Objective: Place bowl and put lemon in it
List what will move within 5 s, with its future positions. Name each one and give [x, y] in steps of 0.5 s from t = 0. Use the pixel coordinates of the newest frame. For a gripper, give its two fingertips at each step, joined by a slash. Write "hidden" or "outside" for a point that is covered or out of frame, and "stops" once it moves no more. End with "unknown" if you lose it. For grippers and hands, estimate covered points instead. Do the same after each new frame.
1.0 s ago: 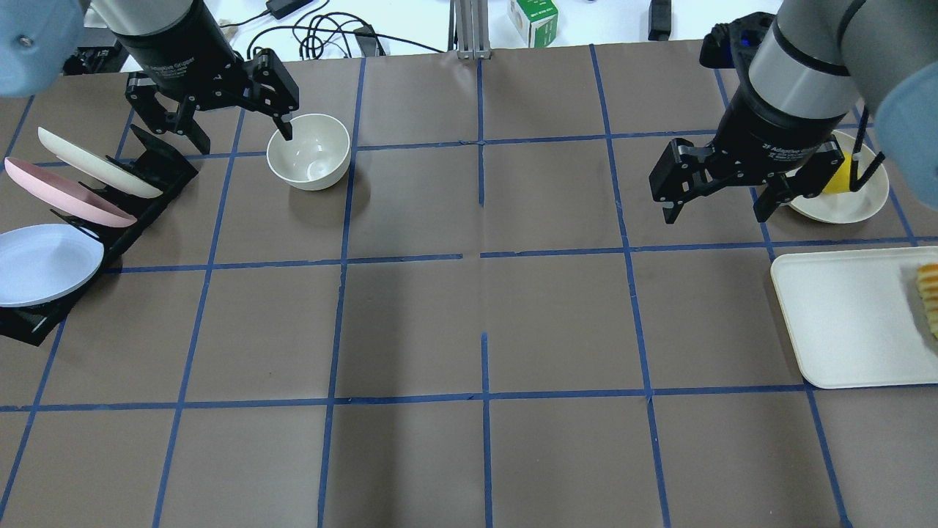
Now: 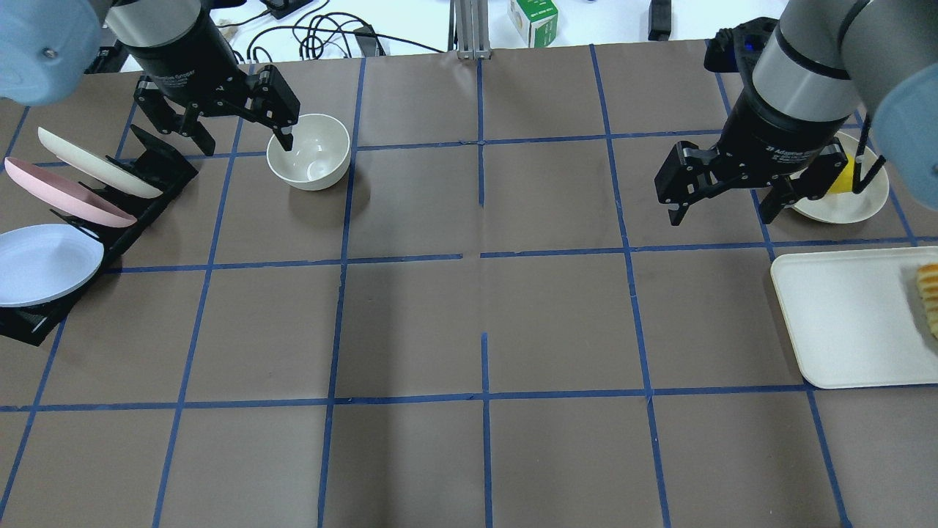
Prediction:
white bowl: [309, 151] [309, 151] [309, 151] [308, 151] [304, 153] [300, 155] [304, 155] [323, 151] [366, 161] [427, 184] [487, 208]
yellow lemon: [834, 172] [834, 172] [834, 172] [834, 172] [834, 172] [834, 172] [834, 172] [834, 172] [837, 169] [843, 164] [849, 159]
robot's left gripper: [216, 151]/[287, 146] [238, 178]/[299, 173] [246, 174]/[298, 171] [232, 162]/[279, 159] [237, 162]/[280, 158] [261, 165]/[266, 165] [267, 159]/[267, 159] [279, 152]/[279, 152] [335, 151]/[335, 151] [441, 175]/[441, 175] [459, 210]/[459, 210]
robot's right gripper: [675, 219]/[758, 218] [712, 203]/[794, 206] [791, 171]/[868, 173] [824, 148]/[892, 143] [841, 129]/[903, 123] [834, 134]/[890, 128] [825, 155]/[877, 151] [817, 164]/[867, 158] [812, 172]/[860, 166] [818, 172]/[854, 168] [828, 164]/[865, 160]

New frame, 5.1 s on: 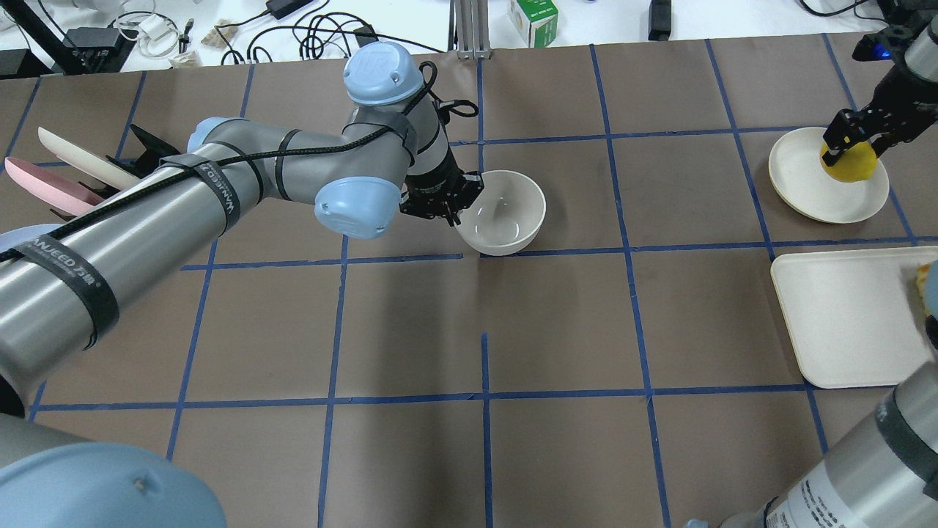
white bowl: [500, 213] [491, 223] [483, 233] stops
yellow lemon: [850, 158] [768, 147] [686, 135] [617, 140] [561, 162] [505, 184] [485, 205] [478, 224] [477, 238] stops
robot's left gripper: [455, 219]/[455, 219] [440, 235]/[440, 235] [435, 240]/[437, 239] [411, 236]/[449, 225] [343, 218]/[408, 201] [247, 204]/[325, 192] [236, 211]/[314, 203] [239, 192]/[314, 193] [238, 190]/[313, 191] [234, 193]/[310, 194] [233, 198]/[309, 199]
robot's right gripper: [829, 161]/[867, 158] [785, 142]/[824, 138] [678, 129]/[721, 129] [574, 137]/[619, 140] [520, 160]/[564, 163] [479, 184]/[522, 188] [458, 209]/[498, 213] [460, 226]/[499, 229] [461, 234]/[499, 238] [459, 232]/[502, 236] [462, 216]/[517, 221]

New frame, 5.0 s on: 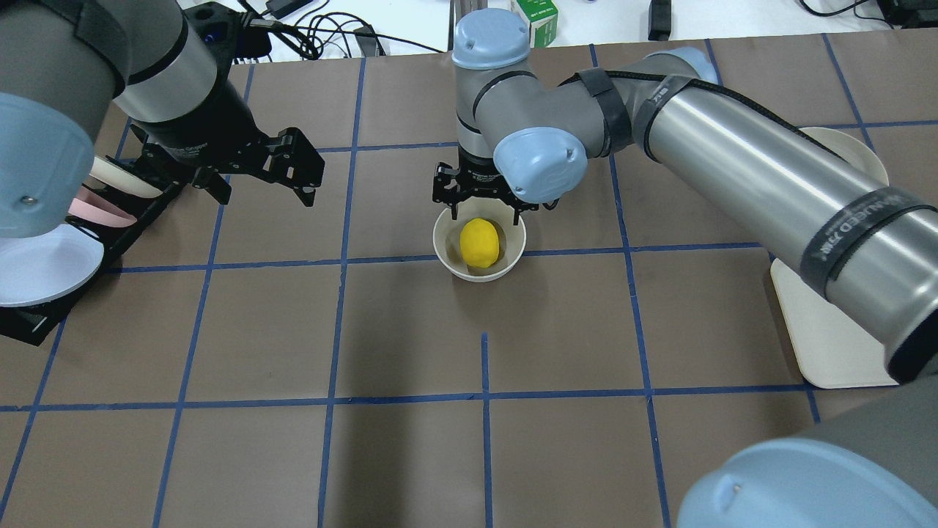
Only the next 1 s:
robot's right gripper: [459, 217]/[515, 222] [515, 196]/[578, 201] [604, 188]/[682, 193]

